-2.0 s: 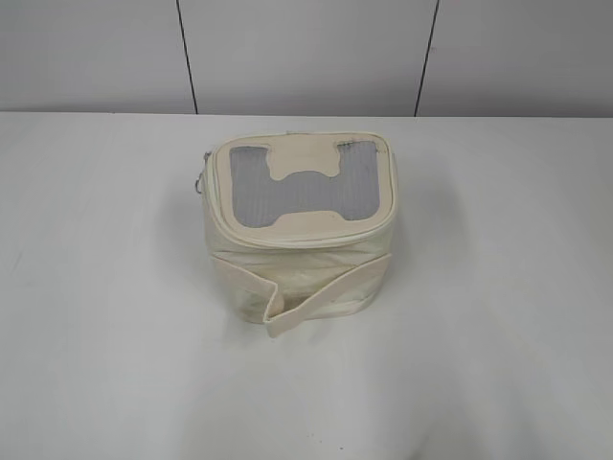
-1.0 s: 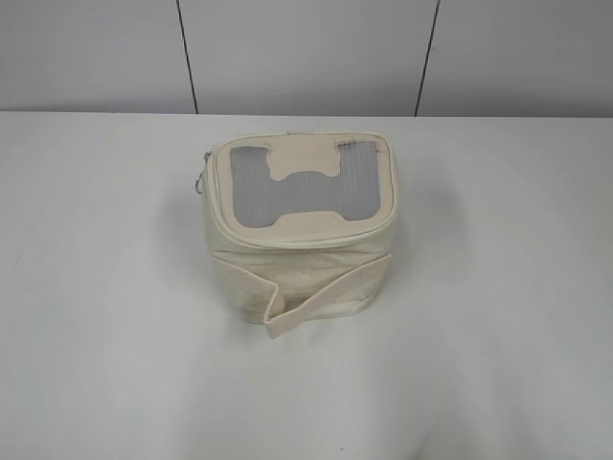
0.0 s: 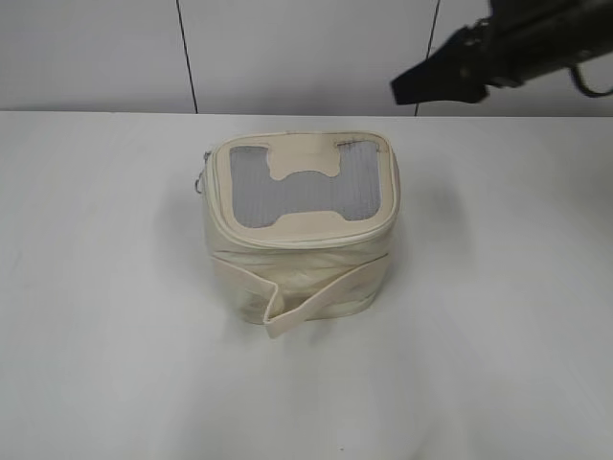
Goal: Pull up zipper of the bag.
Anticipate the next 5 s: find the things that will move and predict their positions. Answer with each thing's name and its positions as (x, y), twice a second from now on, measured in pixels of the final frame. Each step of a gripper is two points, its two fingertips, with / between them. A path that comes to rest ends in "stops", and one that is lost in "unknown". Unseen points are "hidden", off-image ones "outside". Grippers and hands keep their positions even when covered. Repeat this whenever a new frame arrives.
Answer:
metal ring zipper pull: (201, 176) (200, 175) (195, 168) (195, 165) (195, 165) (194, 165) (195, 165) (196, 165) (196, 164) (191, 176) (199, 225)
robot's left gripper: outside outside outside outside (130, 143)/(145, 168) (167, 141)/(177, 176) (182, 167)/(192, 199) (191, 162)/(201, 191) (199, 181)/(200, 182) (171, 170)/(171, 171) (192, 258)/(192, 259)
robot's right gripper: (390, 93)/(407, 83) (257, 105)/(268, 96) (249, 151)/(257, 144) (254, 152)/(256, 151) stops

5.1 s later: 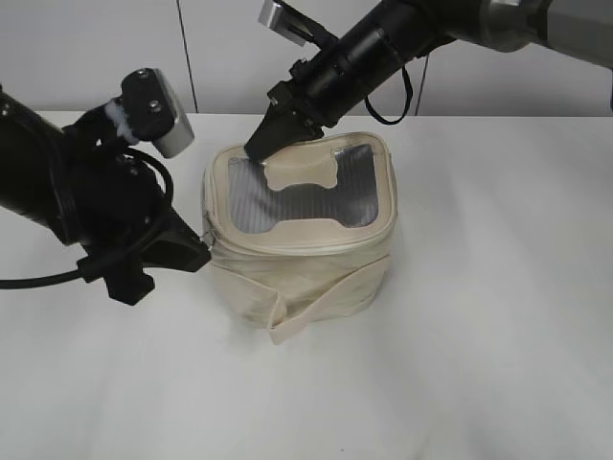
metal ring zipper pull: (204, 242) (325, 260) (319, 264) (313, 268) (306, 271) (305, 272) (306, 269) stops
metal ring zipper pull: hidden hidden (398, 188) (397, 186) (395, 184) (395, 185) (395, 187) (395, 187) (396, 187) (400, 191) (389, 220)
robot's left gripper: (204, 265)/(204, 267) (329, 284)/(330, 286) (318, 282)/(332, 309) (194, 157)/(214, 173) (311, 77)/(325, 84) (338, 125)/(351, 138) (341, 142)/(343, 144) stops
robot's right gripper: (252, 153)/(254, 153) (253, 151)/(255, 151) (257, 133)/(270, 136) (385, 71)/(399, 80) (429, 147)/(447, 149) (421, 166)/(446, 161) (420, 175)/(443, 169) (392, 203)/(414, 193) (374, 200)/(392, 193) (384, 206)/(384, 206) (421, 251)/(422, 251)

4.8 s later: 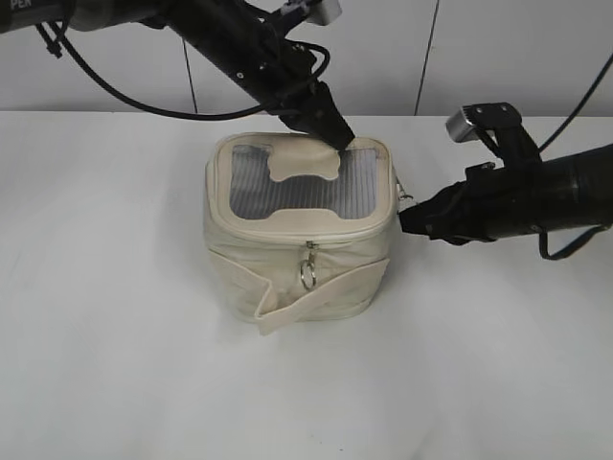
metal ring zipper pull: (308, 266) (310, 265) (293, 259) (289, 264) stops
metal ring zipper pull: (403, 195) (373, 247) (306, 258) (302, 262) stops
robot's left gripper: (343, 143)/(344, 144) (342, 140)/(343, 141) (340, 140)/(342, 141) (330, 106)/(347, 108) (284, 13)/(303, 13) outside/(22, 40) outside stops
robot's right gripper: (406, 230)/(407, 230) (404, 284)/(404, 284) (280, 297)/(281, 297) (301, 355)/(332, 339) (435, 336)/(478, 313) (432, 261)/(457, 215) outside stops

